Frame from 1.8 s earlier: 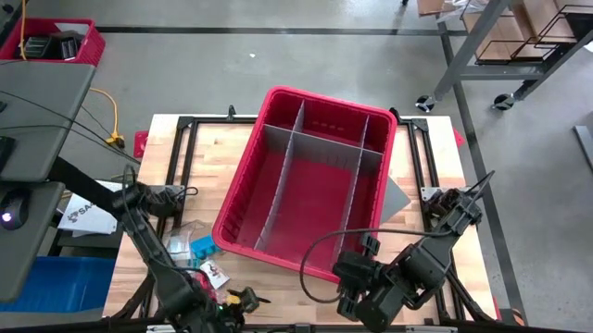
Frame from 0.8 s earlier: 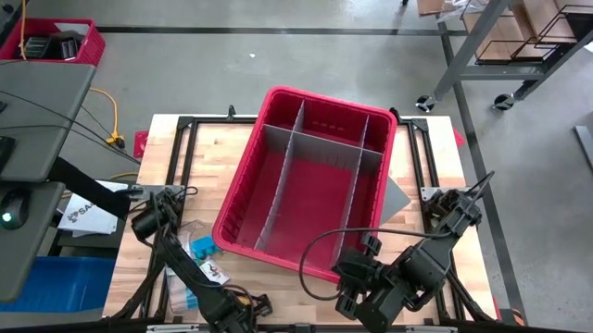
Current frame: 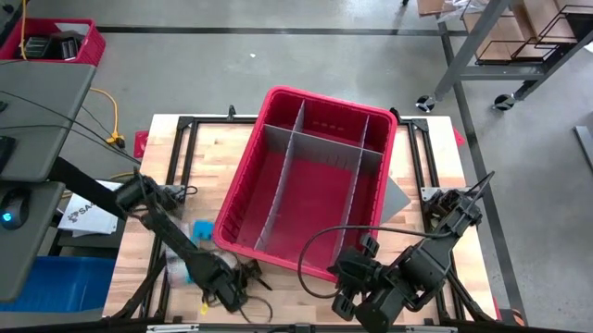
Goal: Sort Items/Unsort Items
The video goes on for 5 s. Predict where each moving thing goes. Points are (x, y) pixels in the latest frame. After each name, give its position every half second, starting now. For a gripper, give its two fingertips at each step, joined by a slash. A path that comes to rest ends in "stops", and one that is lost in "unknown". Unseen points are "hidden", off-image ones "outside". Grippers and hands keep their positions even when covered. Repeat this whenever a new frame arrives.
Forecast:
red plastic bin with compartments: (305, 186) (308, 187) (308, 187) (308, 187) (308, 187) (308, 187) (308, 187) (308, 187) (304, 187) (295, 186) (288, 186)
clear bag of colourful pieces: (189, 254) (219, 185) (219, 183) (219, 183) (219, 183) (219, 183) (219, 183) (219, 183) (217, 183) (213, 185) (205, 190)
robot's left gripper: (242, 282)/(242, 282) (244, 277)/(244, 277) (246, 280)/(246, 280) (222, 188)/(222, 188) (270, 167)/(270, 167) (279, 121)/(279, 121) (259, 88)/(259, 88) (272, 96)/(272, 96) (274, 70)/(274, 70) (271, 69)/(271, 69) (268, 70)/(268, 70)
robot's right gripper: (329, 270)/(329, 270) (326, 271)/(326, 271) (324, 273)/(324, 273) (334, 220)/(335, 220) (350, 117)/(362, 108) (404, 71)/(419, 66) (405, 103)/(417, 97) (412, 105)/(412, 105) (404, 138)/(404, 138) (374, 138)/(374, 138) (389, 153)/(389, 153)

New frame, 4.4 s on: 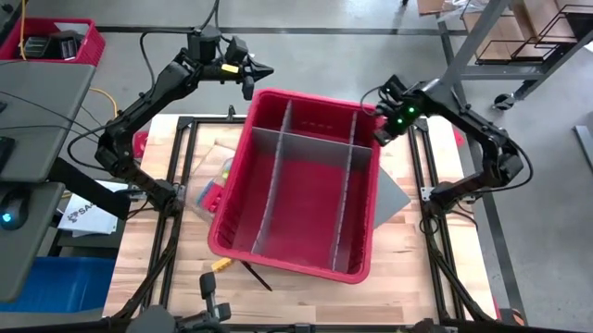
red plastic bin with compartments: (296, 186) (289, 186) (282, 186) (282, 186) (282, 186) (280, 188) (276, 192) (281, 185) stops
grey slotted divider: (356, 174) (355, 173) (355, 173) (355, 173) (355, 173) (360, 185) (375, 212) (373, 208) stops
clear bag of colourful pieces: (215, 184) (207, 189) (198, 193) (198, 194) (198, 194) (197, 195) stops
yellow toy brick: (221, 264) (218, 268) (214, 273) (214, 273) (214, 273) (213, 275) (209, 283) stops
robot's left gripper: (273, 70)/(273, 70) (269, 70)/(269, 70) (278, 85)/(278, 85) (275, 136)/(275, 136) (240, 162)/(240, 162) (246, 170)/(246, 170) (243, 158)/(243, 158) (249, 137)/(249, 137) (279, 132)/(279, 132) (292, 123)/(292, 123) (291, 121)/(291, 121)
robot's right gripper: (383, 140)/(383, 140) (383, 148)/(383, 148) (381, 181)/(381, 181) (378, 188)/(378, 188) (377, 185)/(377, 185) (381, 209)/(381, 209) (402, 239)/(402, 239) (409, 217)/(409, 217) (392, 215)/(392, 215) (393, 205)/(393, 205) (392, 188)/(392, 188)

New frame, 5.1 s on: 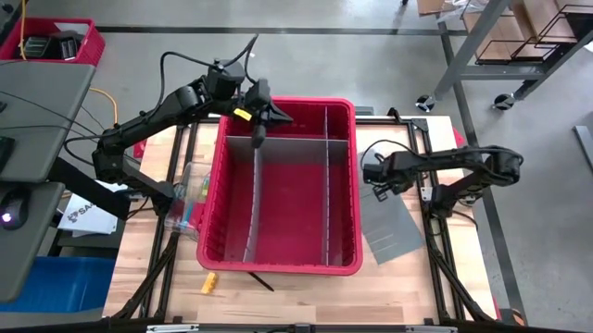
grey slotted divider: (376, 206) (372, 210) (358, 218) (357, 227) (357, 237) (358, 259) (360, 276) (363, 278) (366, 281) stops
robot's left gripper: (291, 120)/(291, 120) (291, 117)/(291, 117) (291, 119)/(291, 119) (297, 127)/(297, 127) (306, 138)/(306, 138) (300, 130)/(300, 130) (291, 125)/(291, 125) (290, 126)/(290, 126) (290, 126)/(290, 126) (291, 124)/(291, 124) (288, 131)/(288, 131)
robot's right gripper: (398, 187)/(398, 187) (396, 201)/(396, 201) (389, 239)/(389, 239) (368, 214)/(368, 214) (370, 232)/(370, 232) (387, 261)/(387, 261) (367, 277)/(367, 277) (368, 288)/(368, 288) (373, 283)/(373, 283) (379, 272)/(379, 272) outside/(396, 330)

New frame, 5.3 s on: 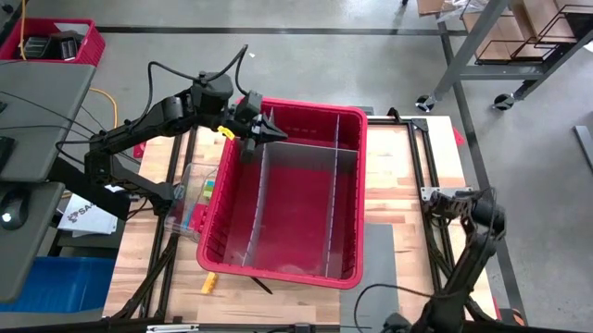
grey slotted divider: (368, 282) (368, 282) (366, 282) (362, 281) (359, 282) (356, 282) (355, 281) (355, 280) (355, 280) (352, 277) (348, 275)
robot's left gripper: (287, 136)/(287, 136) (287, 141)/(287, 141) (285, 148)/(285, 148) (254, 200)/(254, 200) (230, 265)/(230, 265) (268, 313)/(268, 314) (314, 321)/(314, 321) (326, 320)/(326, 320) (317, 318)/(317, 318) (313, 317)/(313, 317) (311, 322)/(311, 322)
robot's right gripper: outside outside outside outside outside outside outside outside outside outside outside/(346, 330)

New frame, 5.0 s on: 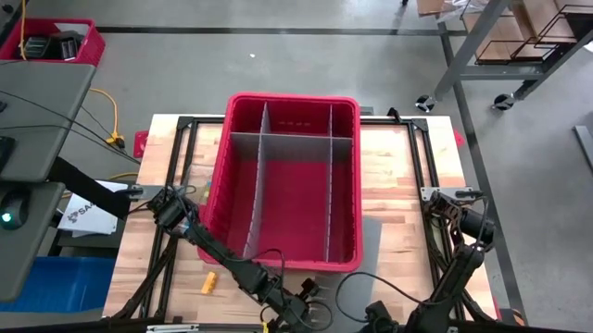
grey slotted divider: (348, 275) (354, 264) (372, 254) (382, 222) (370, 190) (376, 132) (377, 100) (355, 91) (348, 130) stops
robot's left gripper: (311, 322)/(311, 322) (317, 325)/(317, 325) (320, 325)/(320, 325) (321, 262)/(321, 263) (236, 123)/(237, 127) (193, 78)/(195, 82) (218, 71)/(220, 74) (200, 52)/(205, 56) (237, 123)/(235, 134) (239, 145)/(237, 155) (261, 143)/(260, 154)
robot's right gripper: outside/(346, 330) (368, 331)/(368, 331) (402, 315)/(402, 315) (417, 253)/(417, 253) (388, 202)/(388, 202) (393, 126)/(393, 126) (407, 83)/(407, 83) (420, 59)/(420, 59) (413, 85)/(413, 85) (425, 85)/(425, 85) (431, 86)/(431, 86)

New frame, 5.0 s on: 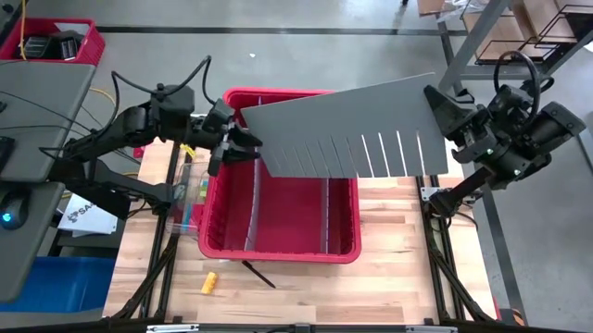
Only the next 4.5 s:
grey slotted divider: (347, 130) (354, 121) (355, 117) (352, 120) (348, 135) (345, 131) (342, 125) (341, 120) (331, 125) (301, 137)
robot's left gripper: (261, 143)/(260, 154) (253, 135)/(253, 145) (261, 130)/(259, 141) (259, 125)/(259, 136) (259, 121)/(256, 132) (255, 132)/(253, 137) (252, 124)/(248, 135) (257, 110)/(254, 119) (246, 118)/(245, 119) (217, 112)/(217, 112)
robot's right gripper: (431, 86)/(431, 86) (447, 75)/(447, 75) (441, 76)/(441, 76) (445, 79)/(445, 79) (435, 85)/(435, 85) (425, 85)/(425, 85) (438, 77)/(438, 77) (439, 76)/(439, 76) (418, 90)/(418, 90) (386, 128)/(386, 128)

